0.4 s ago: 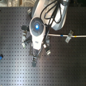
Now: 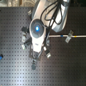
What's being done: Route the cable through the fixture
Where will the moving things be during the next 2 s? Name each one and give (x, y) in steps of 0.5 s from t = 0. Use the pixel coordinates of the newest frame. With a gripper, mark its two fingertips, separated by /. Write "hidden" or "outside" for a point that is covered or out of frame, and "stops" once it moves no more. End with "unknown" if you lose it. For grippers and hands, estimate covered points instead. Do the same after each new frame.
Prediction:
robot's right gripper: (40, 37)/(40, 36) (40, 38)/(40, 37) (40, 39)/(40, 38) (40, 39)/(40, 39) (40, 40)/(41, 39)

